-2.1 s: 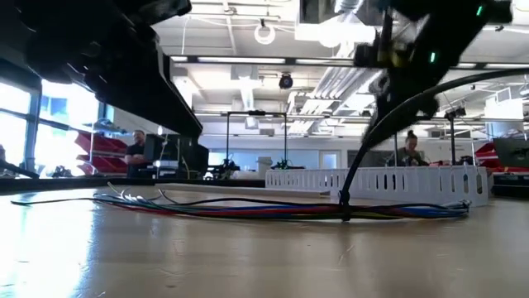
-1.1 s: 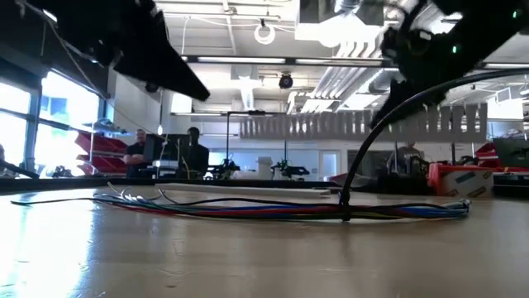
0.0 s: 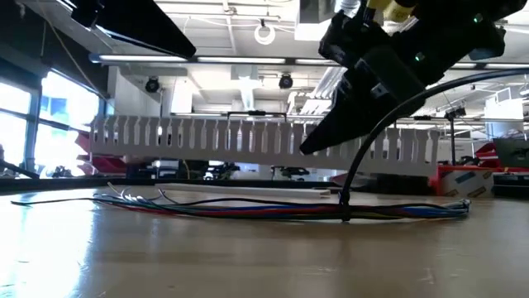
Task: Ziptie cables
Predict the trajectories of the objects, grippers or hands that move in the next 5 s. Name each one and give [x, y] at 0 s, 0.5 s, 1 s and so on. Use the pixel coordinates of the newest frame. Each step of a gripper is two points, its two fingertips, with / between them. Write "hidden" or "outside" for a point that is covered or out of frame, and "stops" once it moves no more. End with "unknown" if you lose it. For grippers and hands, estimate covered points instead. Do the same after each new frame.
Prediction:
white slotted cable duct: [264, 145] [272, 158] [279, 171] [286, 184] stops
multicoloured wire bundle: [269, 209] [269, 209] [269, 209] [269, 209] [269, 209] [269, 209] [267, 206] [261, 178] [250, 119] [246, 103] [262, 99]
long black zip tie: [401, 112] [401, 112] [401, 112] [401, 112] [401, 112] [401, 112] [397, 103] [383, 83] [395, 120] [405, 70] hidden
robot's left gripper: [194, 54]/[196, 52] [197, 97]/[199, 100] [200, 104]/[203, 106] [200, 104]/[203, 106] [184, 132]/[182, 132] [191, 210]/[173, 223] [192, 208]/[170, 222] [252, 135]/[238, 147] [274, 117]/[271, 119] [279, 111]/[283, 111] [288, 140]/[293, 145]
robot's right gripper: [300, 152]/[300, 152] [313, 182]/[313, 182] [310, 180]/[310, 180] [315, 186]/[315, 185] [355, 102]/[343, 110] [462, 197]/[423, 194] [479, 228]/[455, 222] [439, 144]/[439, 144] [411, 19]/[411, 19] outside outside

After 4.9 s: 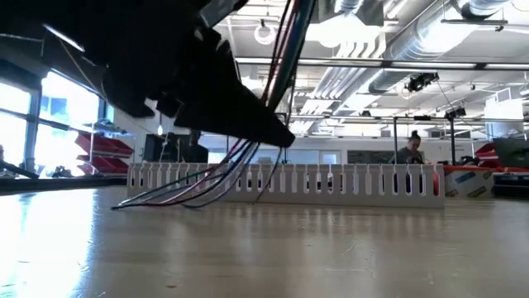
multicoloured wire bundle: [266, 103] [247, 80] [223, 54] [205, 19] [228, 62] [191, 74] [155, 63] [141, 58] [163, 44] [189, 60] [217, 99]
long black zip tie: hidden hidden hidden [334, 126] [155, 161] [76, 138] [61, 95] [123, 81] [309, 103] [364, 114] [381, 120]
robot's left gripper: [288, 135]/[293, 140] [289, 138]/[290, 138] [254, 77]/[254, 77] [188, 46]/[188, 46] [155, 90]/[155, 90] [130, 97]/[130, 97] [118, 93]/[118, 93] [118, 91]/[118, 91] [144, 94]/[144, 94] [129, 141]/[124, 145] [134, 58]/[132, 59]
robot's right gripper: outside outside outside outside [357, 72]/[357, 72] [291, 63]/[291, 63] [246, 28]/[246, 28] [224, 54]/[224, 54] [283, 4]/[283, 4] outside outside

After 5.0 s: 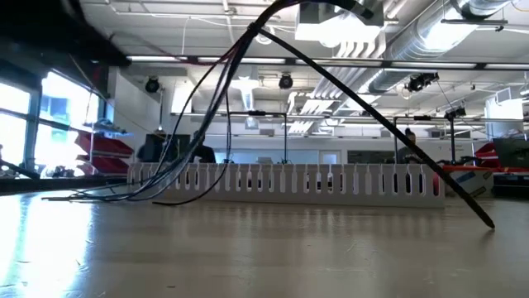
multicoloured wire bundle: [217, 99] [229, 117] [229, 123] [223, 120] [220, 101] [222, 83] [234, 102] [246, 122] [258, 142] [267, 159] [278, 177]
long black zip tie: [381, 120] [388, 129] [381, 128] [374, 124] [388, 109] [406, 95] [400, 123] [395, 151] [385, 177] [359, 198] [312, 147]
robot's left gripper: [134, 58]/[132, 59] [123, 119]/[101, 128] [113, 77]/[101, 76] [242, 52]/[259, 54] [247, 99]/[265, 108] [234, 125]/[242, 131] [218, 102]/[218, 102] [156, 124]/[156, 124] [135, 176]/[135, 176] [108, 165]/[103, 172] [133, 126]/[132, 133]
robot's right gripper: outside [329, 3]/[329, 3] [336, 10]/[336, 10] outside outside outside outside [376, 56]/[376, 56] [383, 120]/[383, 120] [381, 129]/[381, 129] [410, 150]/[410, 150]

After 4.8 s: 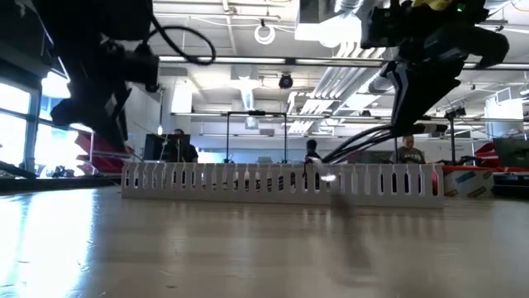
multicoloured wire bundle: [273, 170] [284, 186] [288, 194] [288, 194] [288, 194] [288, 194] [288, 194] [288, 194] [286, 194] [280, 194] [276, 195]
long black zip tie: [343, 211] [289, 84] [323, 87] [321, 87] [320, 87] [320, 87] [320, 87] [320, 87] [322, 87] [335, 87] [343, 87]
robot's left gripper: [126, 138]/[124, 146] [129, 120]/[129, 126] [121, 120]/[122, 125] [142, 147]/[143, 150] [204, 129]/[203, 131] [204, 144]/[204, 147] [207, 140]/[207, 142] [210, 136]/[210, 138] [210, 143]/[212, 143] [207, 169]/[206, 167] [212, 101]/[211, 97]
robot's right gripper: [393, 134]/[393, 134] [430, 163]/[428, 163] [410, 124]/[396, 125] [375, 47]/[361, 58] [302, 29]/[294, 37] [304, 65]/[303, 65] [326, 84]/[326, 84] [361, 112]/[361, 112] [377, 93]/[377, 92] [353, 114]/[350, 115] [290, 116]/[295, 119]

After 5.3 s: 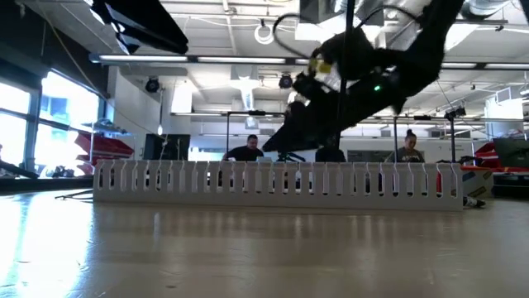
long white duct cover: hidden hidden hidden hidden hidden hidden hidden hidden hidden [277, 109] [262, 116]
robot's left gripper: [188, 50]/[188, 45] [177, 51]/[177, 46] [176, 56]/[177, 51] [175, 53]/[175, 53] [177, 49]/[177, 49] [173, 51]/[173, 51] [173, 51]/[173, 51] [174, 50]/[174, 50] [178, 47]/[178, 47] [162, 17]/[162, 17] [136, 96]/[136, 96]
robot's right gripper: [263, 148]/[275, 149] [248, 191]/[263, 185] [271, 214]/[278, 209] [287, 201]/[290, 198] [285, 145]/[285, 145] [265, 194]/[265, 186] [274, 220]/[274, 216] [270, 209]/[273, 206] [276, 135]/[278, 138] [274, 99]/[275, 111] [251, 130]/[255, 137]

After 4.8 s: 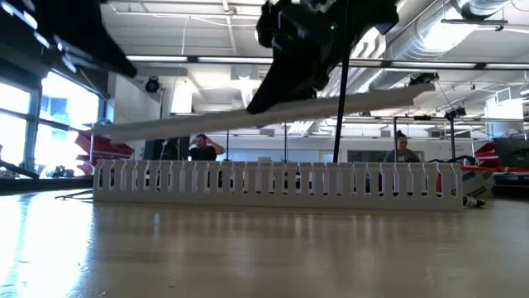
white slotted cable duct: [278, 185] [278, 185] [278, 185] [278, 185] [277, 185] [278, 185] [280, 185] [283, 185] [289, 186] [295, 186] [295, 186]
multicoloured wire bundle: [276, 195] [276, 195] [276, 195] [276, 195] [276, 195] [276, 195] [277, 195] [279, 194] [283, 194] [288, 196] [288, 196]
long black zip tie: [343, 87] [343, 87] [343, 87] [343, 87] [344, 87] [345, 87] [347, 88] [355, 101] [359, 110] [349, 89] [349, 89]
long white duct cover: [261, 115] [262, 119] [264, 122] [267, 125] [269, 125] [271, 128] [275, 141] [276, 156] [273, 159] stops
robot's left gripper: [137, 74]/[137, 74] [137, 108]/[137, 108] [139, 105]/[139, 105] [138, 108]/[138, 108] [136, 134]/[136, 134] [135, 152]/[135, 152] [133, 155]/[133, 155] [147, 131]/[147, 131] [203, 149]/[203, 149] [208, 107]/[208, 107] [154, 50]/[154, 50]
robot's right gripper: [252, 113]/[256, 123] [253, 131]/[257, 138] [255, 134]/[260, 141] [256, 125]/[261, 133] [256, 126]/[262, 135] [258, 127]/[263, 136] [263, 150]/[267, 156] [265, 157]/[269, 161] [266, 158]/[266, 159] [263, 146]/[263, 146] [249, 60]/[237, 76]

